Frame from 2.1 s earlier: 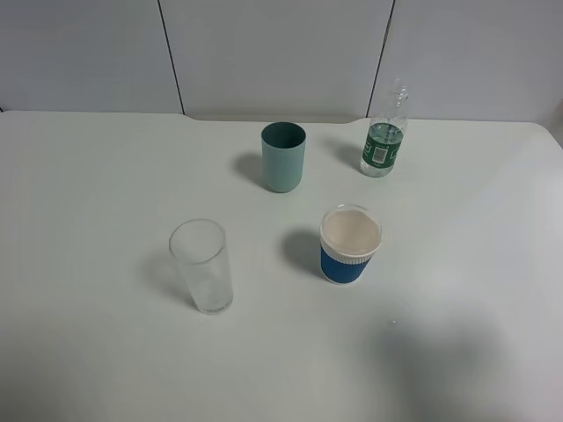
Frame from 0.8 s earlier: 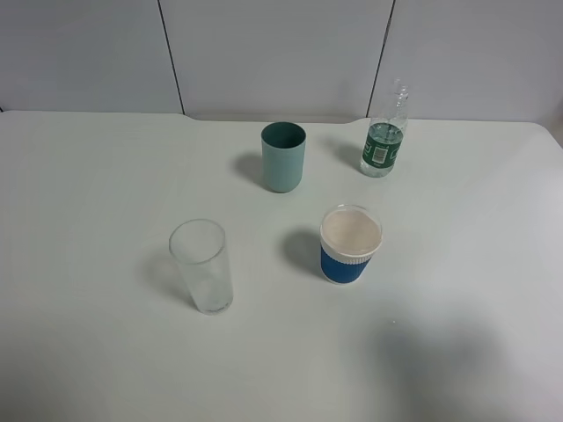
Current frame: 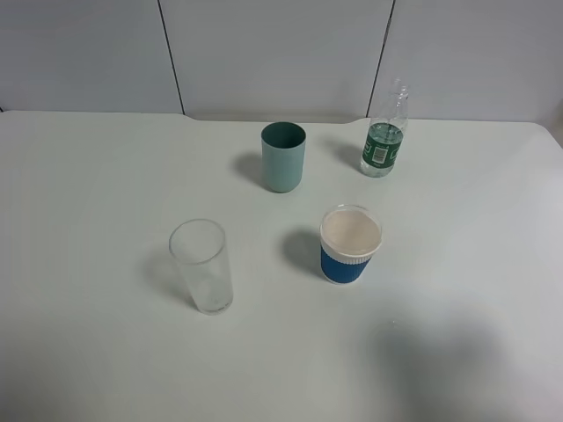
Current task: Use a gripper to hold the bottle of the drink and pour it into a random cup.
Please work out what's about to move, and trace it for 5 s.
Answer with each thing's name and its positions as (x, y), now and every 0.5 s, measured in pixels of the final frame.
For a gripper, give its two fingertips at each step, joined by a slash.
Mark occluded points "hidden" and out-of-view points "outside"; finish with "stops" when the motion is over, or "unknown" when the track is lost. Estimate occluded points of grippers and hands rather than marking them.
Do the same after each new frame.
black robot gripper: outside outside outside outside (491, 170)/(501, 155) (436, 184)/(447, 164) (411, 182)/(422, 164) (400, 181)/(415, 166) (391, 181)/(409, 169) (385, 176)/(406, 168) (382, 167)/(403, 162)

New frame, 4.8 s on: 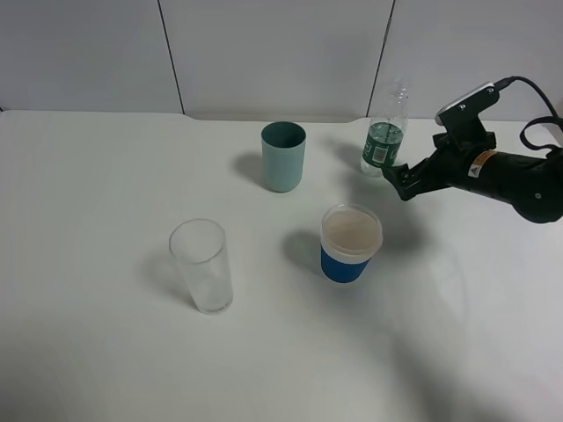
clear plastic bottle with green label: (384, 134) (384, 134) (385, 134) (386, 132) (386, 131) (386, 131) (386, 130) (385, 128) (386, 85) (384, 47) (395, 51)
black robot gripper: (384, 172)/(405, 166) (379, 162)/(402, 159) (375, 156)/(405, 151) (367, 145)/(406, 138) (359, 136)/(403, 127) (358, 138)/(401, 128) (362, 144)/(399, 134) (365, 147)/(398, 137) (363, 108)/(399, 95) (359, 74)/(398, 58) (371, 77)/(408, 60)

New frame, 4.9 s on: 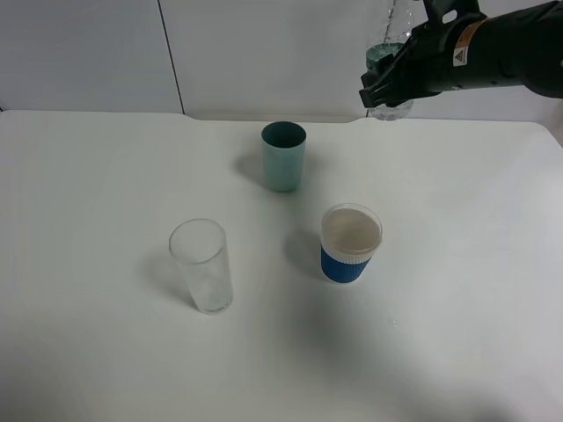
clear plastic bottle with green label: (389, 55) (424, 36) (413, 62) (383, 81) (367, 96) (357, 86) (361, 87) (364, 88) (366, 88) stops
black robot gripper: (364, 81)/(403, 65) (403, 61)/(436, 38) (398, 82)/(430, 62) (369, 103)/(398, 80) (355, 119)/(383, 92) (344, 109)/(371, 79) (352, 113)/(374, 75) (359, 114)/(375, 72) (362, 114)/(375, 69) (366, 114)/(375, 67) (369, 112)/(375, 65)

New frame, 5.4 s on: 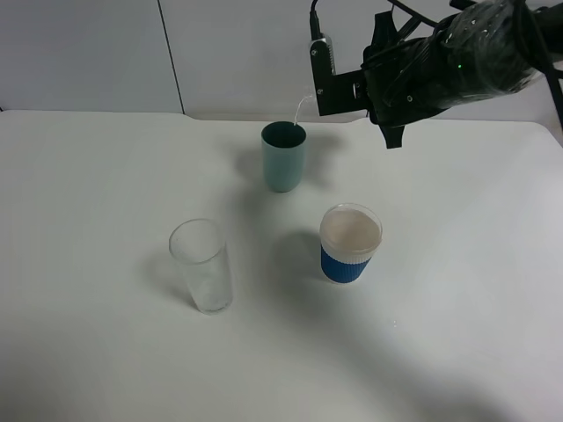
black robot gripper: (372, 111)/(375, 64) (373, 110)/(375, 63) (373, 110)/(374, 63) (373, 110)/(373, 63) (373, 110)/(372, 63) (374, 110)/(371, 64) (373, 107)/(371, 61) (372, 102)/(369, 56) (372, 103)/(366, 58) (371, 104)/(362, 59) (372, 103)/(361, 59)

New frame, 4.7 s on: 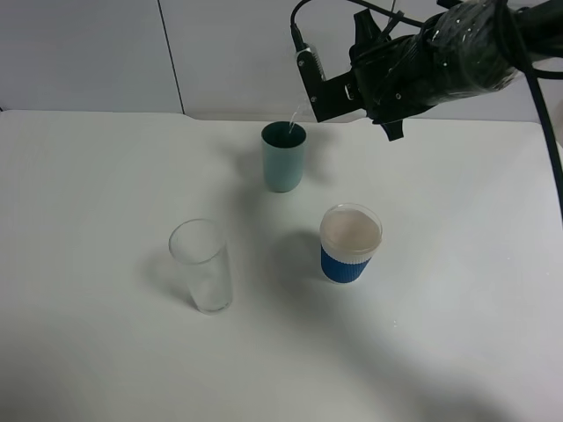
clear plastic bottle with green label: (362, 82) (362, 82) (360, 81) (359, 81) (358, 80) (358, 79) (358, 79) (358, 78) (362, 64) (367, 48) (375, 39)
black robot gripper: (371, 104)/(362, 59) (373, 102)/(360, 59) (372, 101)/(358, 58) (372, 99)/(356, 58) (372, 97)/(353, 57) (373, 96)/(352, 56) (373, 96)/(352, 56) (374, 94)/(350, 56) (363, 83)/(364, 50) (350, 71)/(381, 44) (355, 64)/(390, 41)

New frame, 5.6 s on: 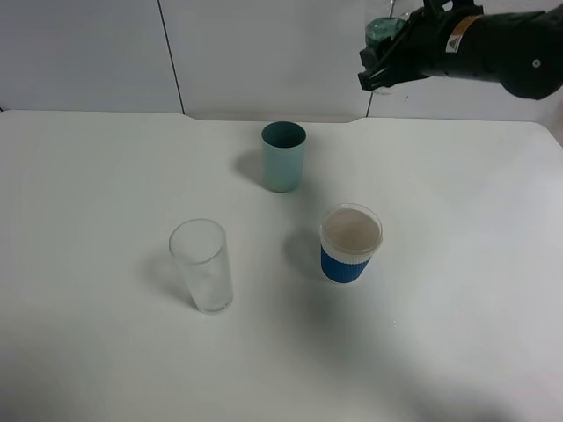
clear plastic bottle with green label: (385, 31) (442, 81) (425, 130) (420, 142) (417, 151) stops
black robot gripper: (363, 58)/(400, 39) (412, 103)/(452, 90) (399, 149)/(437, 139) (396, 160)/(433, 150) (392, 167)/(432, 156) (384, 164)/(437, 152) (385, 152)/(442, 138) (420, 102)/(467, 90) (452, 59)/(489, 49) outside outside

